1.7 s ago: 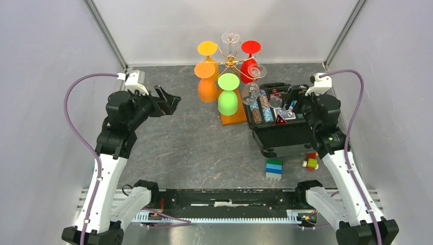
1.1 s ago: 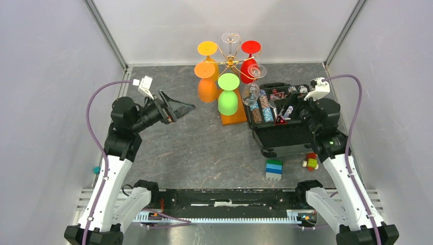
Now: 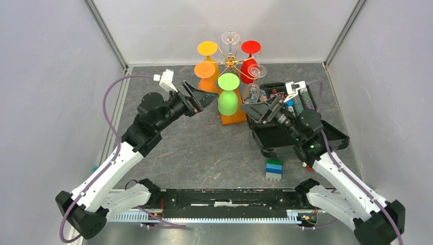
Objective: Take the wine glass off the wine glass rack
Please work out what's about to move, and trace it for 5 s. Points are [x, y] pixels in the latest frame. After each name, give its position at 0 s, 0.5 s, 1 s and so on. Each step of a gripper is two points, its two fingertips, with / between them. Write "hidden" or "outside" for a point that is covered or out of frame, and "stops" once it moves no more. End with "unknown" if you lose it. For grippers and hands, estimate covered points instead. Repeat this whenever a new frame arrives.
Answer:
green wine glass: [228, 95] [228, 95] [228, 95] [229, 92] [229, 89] [226, 85] [221, 84] [215, 86] [214, 83] [219, 78] [229, 83]
clear wine glass: [253, 85] [253, 85] [253, 85] [253, 85] [253, 85] [250, 87] [246, 89] stops
orange wine glass: [206, 83] [206, 83] [206, 83] [206, 82] [205, 82] [203, 81] [200, 80] stops
robot's left gripper: [207, 99]/[217, 94] [184, 97]/[200, 96] [177, 98]/[194, 97] [178, 99]/[196, 98] [177, 98]/[195, 98] [177, 98]/[195, 98] [176, 99]/[195, 98] [175, 98]/[193, 97] stops
robot's right gripper: [241, 105]/[246, 106] [230, 93]/[235, 99] [233, 83]/[236, 88] [231, 86]/[231, 86] [231, 86]/[231, 86] [229, 78]/[229, 78] [222, 79]/[222, 79] [216, 84]/[216, 84] [211, 77]/[211, 77] [219, 70]/[219, 70] [229, 78]/[229, 78]

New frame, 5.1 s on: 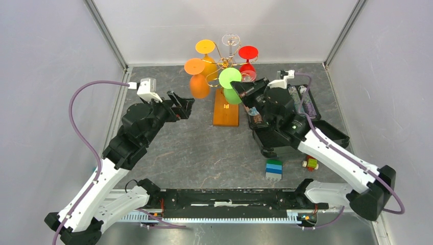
green wine glass: [231, 85] [228, 97] [227, 103] [228, 101] [225, 101] [221, 103] [221, 103] [221, 104] [209, 97] [188, 83] [158, 83]
robot's left gripper: [174, 101]/[192, 99] [187, 110]/[202, 108] [196, 111]/[208, 108] [211, 104]/[212, 100] [212, 102]/[209, 101] [207, 103]/[205, 103] [207, 104]/[205, 103] [207, 105]/[204, 105] [205, 108]/[205, 108] [191, 93]/[191, 93] [154, 86]/[154, 86]
robot's right gripper: [233, 82]/[233, 82] [235, 101]/[235, 101] [242, 106]/[242, 106] [245, 103]/[245, 103] [248, 103]/[248, 103] [250, 103]/[250, 103] [249, 103]/[249, 103] [250, 104]/[250, 104] [251, 104]/[251, 104] [250, 100]/[244, 108] [277, 100]/[282, 105]

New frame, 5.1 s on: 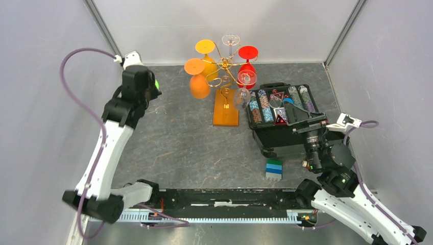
green wine glass: [148, 85] [147, 97] [151, 98] stops
robot's left gripper: [151, 87]/[151, 87] [156, 90]/[156, 90] [159, 94]/[159, 94] [151, 86]/[159, 84] [142, 84]/[162, 78] [156, 98]/[173, 95] stops
robot's right gripper: [283, 101]/[289, 107] [293, 105]/[301, 113] [293, 106]/[301, 114] [287, 108]/[297, 115] [255, 88]/[270, 91] [249, 66]/[266, 71] [254, 74]/[261, 80] [250, 75]/[252, 78] [252, 76]/[252, 76] [253, 77]/[253, 77] [244, 77]/[244, 77]

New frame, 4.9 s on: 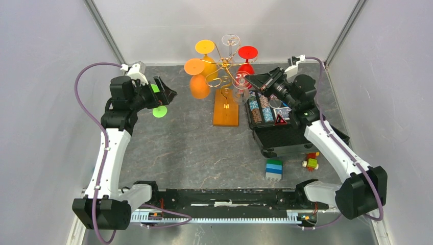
clear wine glass: [241, 89] [241, 83] [245, 81] [251, 82] [254, 95] [255, 110] [243, 119] [238, 122] [235, 122] stops
robot's left gripper: [158, 96]/[175, 93] [158, 96]/[175, 93] [158, 97]/[175, 93] [158, 97]/[175, 93] [167, 101]/[181, 99] [186, 111]/[193, 111] [208, 118]/[210, 115] [225, 105]/[228, 126] [240, 119]/[239, 138] [241, 122]/[241, 128] [241, 123]/[241, 123]
robot's right gripper: [246, 77]/[246, 77] [245, 69]/[245, 69] [247, 67]/[247, 67] [255, 67]/[255, 67] [268, 82]/[268, 82] [266, 101]/[266, 101] [259, 107]/[259, 107] [250, 111]/[250, 111] [246, 111]/[246, 111] stops

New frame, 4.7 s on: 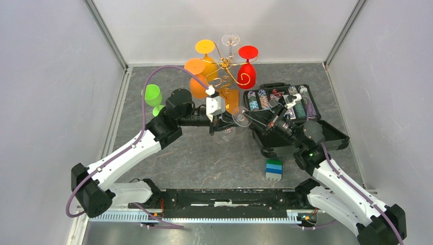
clear wine glass: [233, 124] [230, 120] [223, 111] [209, 93] [203, 91] [200, 93] [197, 96] [193, 100] [189, 103] [195, 109] [216, 124]
robot's left gripper: [241, 123]/[241, 124] [241, 121]/[241, 121] [232, 105]/[232, 105] [206, 76]/[207, 76] [193, 73]/[193, 73] [189, 75]/[189, 75] [182, 81]/[182, 81] [176, 83]/[179, 97] [169, 100]/[177, 114] [178, 123]/[189, 144] [168, 120]/[182, 138]
robot's right gripper: [244, 112]/[244, 112] [246, 108]/[243, 113] [250, 106]/[245, 112] [236, 114]/[230, 113] [232, 113]/[225, 108] [220, 110]/[218, 108] [215, 111]/[215, 111] [212, 110]/[212, 110] [205, 110]/[205, 110] [200, 116]/[200, 116] [220, 131]/[220, 131]

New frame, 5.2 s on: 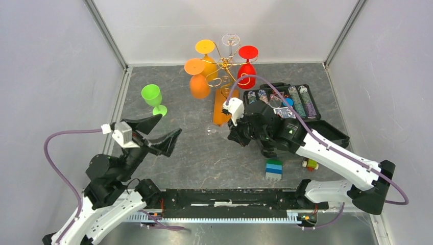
clear wine glass: [225, 131] [232, 138] [235, 140] stops
robot's left gripper: [163, 114]/[181, 127] [160, 114]/[180, 120] [157, 114]/[178, 120] [156, 114]/[177, 119] [157, 114]/[177, 119] [157, 115]/[177, 120] [160, 114]/[180, 119] [168, 88]/[189, 87] [177, 72]/[189, 66] [187, 69]/[192, 65] [190, 65]/[190, 65]
robot's right gripper: [229, 136]/[229, 136] [235, 146]/[235, 146] [237, 147]/[237, 147] [237, 147]/[237, 147] [237, 148]/[237, 147] [235, 148]/[237, 142] [229, 139]/[236, 127] [239, 114]/[254, 101] [240, 116]/[258, 103] stops

